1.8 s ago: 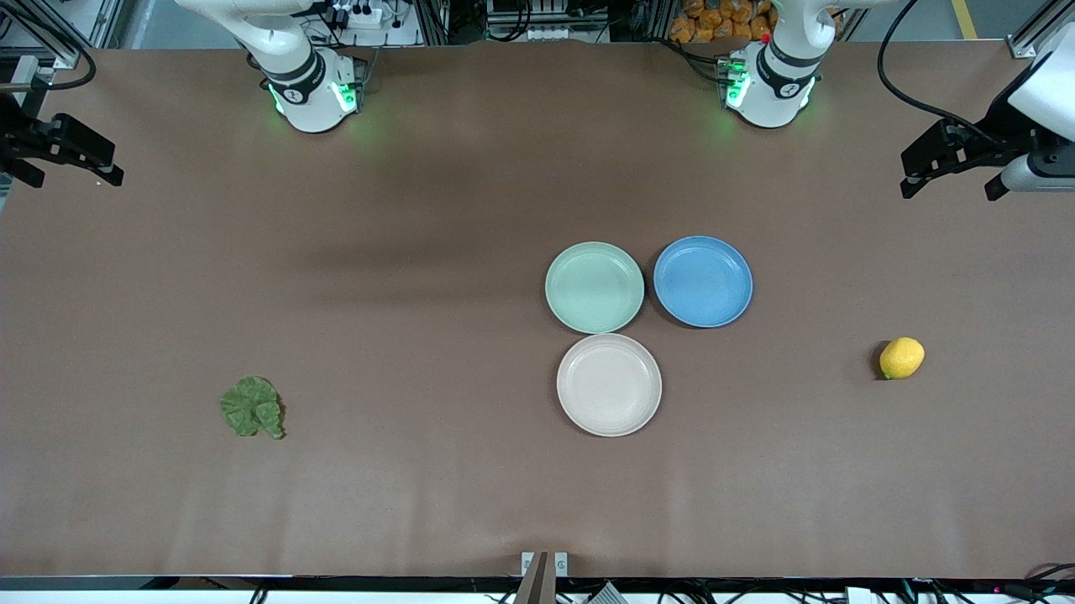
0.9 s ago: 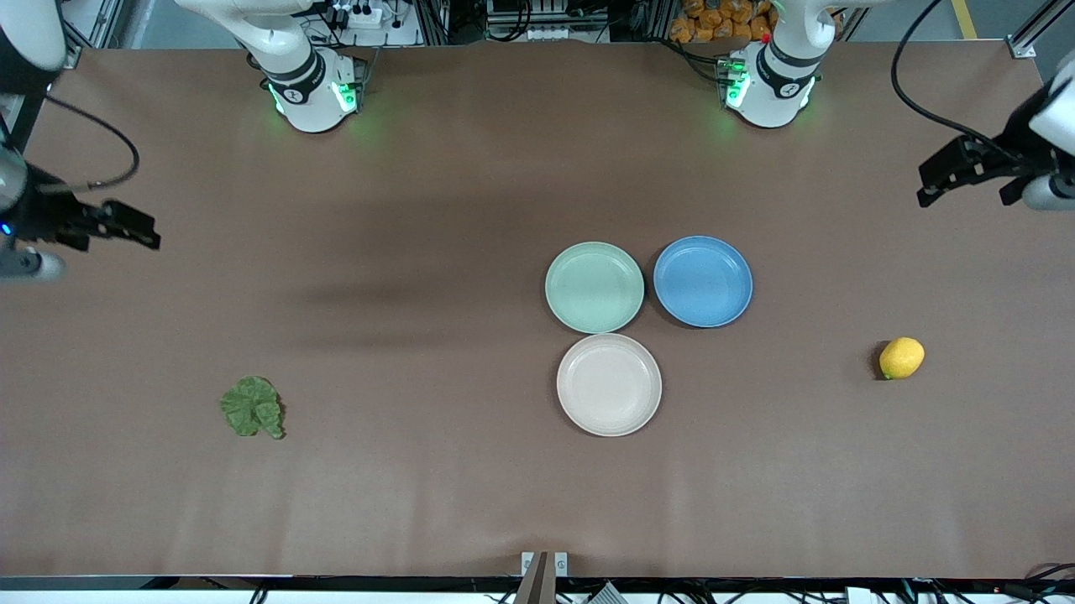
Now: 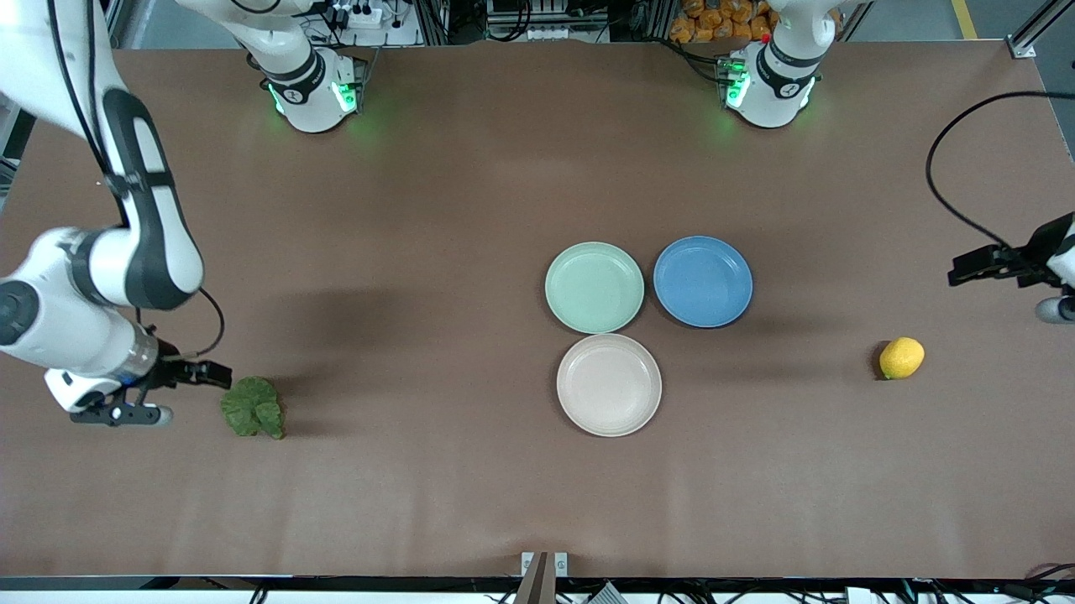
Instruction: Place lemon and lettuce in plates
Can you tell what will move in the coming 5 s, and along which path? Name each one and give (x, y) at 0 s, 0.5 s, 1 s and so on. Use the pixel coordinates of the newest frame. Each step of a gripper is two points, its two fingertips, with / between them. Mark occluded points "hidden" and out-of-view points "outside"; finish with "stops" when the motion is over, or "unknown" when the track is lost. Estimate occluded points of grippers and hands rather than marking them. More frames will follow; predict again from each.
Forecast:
green lettuce leaf: (252, 408) (252, 408) (252, 406) (250, 401) (254, 395) (329, 377) (444, 321) (559, 265) (608, 251) stops
yellow lemon: (902, 357) (902, 357) (902, 357) (900, 359) (899, 362) (896, 371) (861, 387) (827, 403) (784, 407) (738, 401) (685, 395)
robot's left gripper: (952, 282)/(1015, 282) (928, 313)/(986, 317) (902, 344)/(954, 354) (884, 349)/(931, 362) (877, 348)/(921, 361) (886, 362)/(919, 372) (861, 392)/(895, 397) (811, 400)/(844, 400) (758, 399)/(790, 395) (719, 392)/(750, 386) (648, 384)/(677, 376)
robot's right gripper: (175, 384)/(225, 385) (210, 423)/(254, 427) (236, 433)/(274, 436) (248, 430)/(267, 431) (246, 417)/(247, 417) (329, 408)/(330, 409) (487, 359)/(489, 360) (587, 283)/(588, 284) (606, 267)/(610, 268) (581, 290)/(614, 305) (439, 284)/(498, 303)

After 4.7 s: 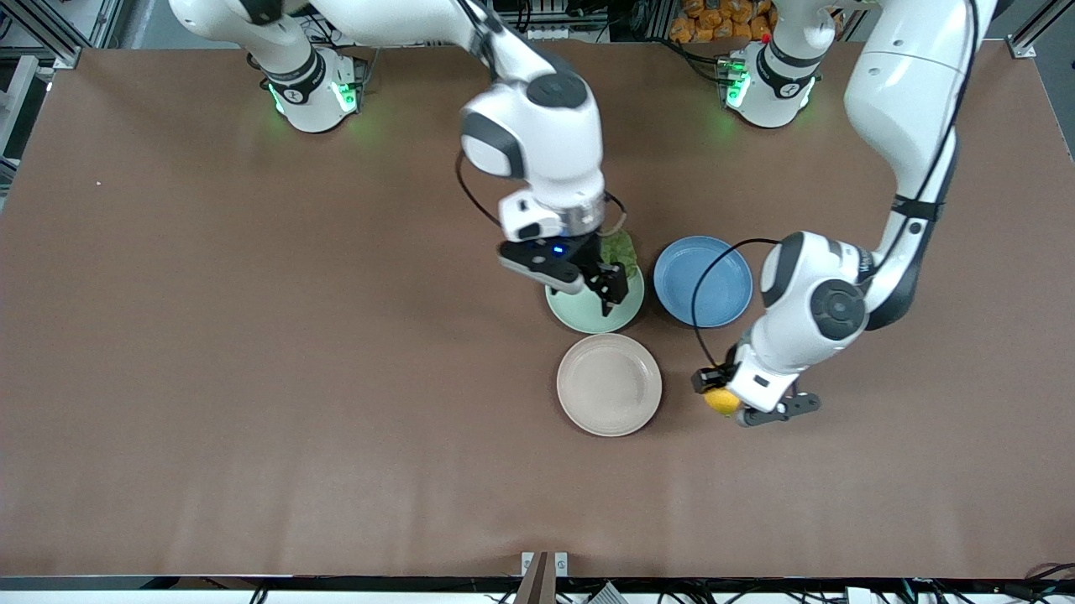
yellow lemon: (722, 398) (665, 394) (621, 390) stops
robot's left gripper: (700, 388)/(730, 381) (630, 385)/(658, 376) (604, 384)/(646, 374) (683, 425)/(723, 407) (767, 409)/(808, 384) (796, 340)/(841, 321) (814, 285)/(862, 269) (859, 271)/(918, 264) (889, 224)/(959, 226) (904, 213)/(978, 216) (911, 205)/(986, 207)
robot's right gripper: (557, 293)/(604, 312) (352, 279)/(416, 295) (112, 264)/(192, 266) (22, 230)/(100, 238) (69, 205)/(133, 208) (66, 220)/(137, 219) (62, 220)/(133, 219) (60, 219)/(132, 218) (56, 217)/(128, 217) (34, 204)/(109, 203) (35, 209)/(111, 209)

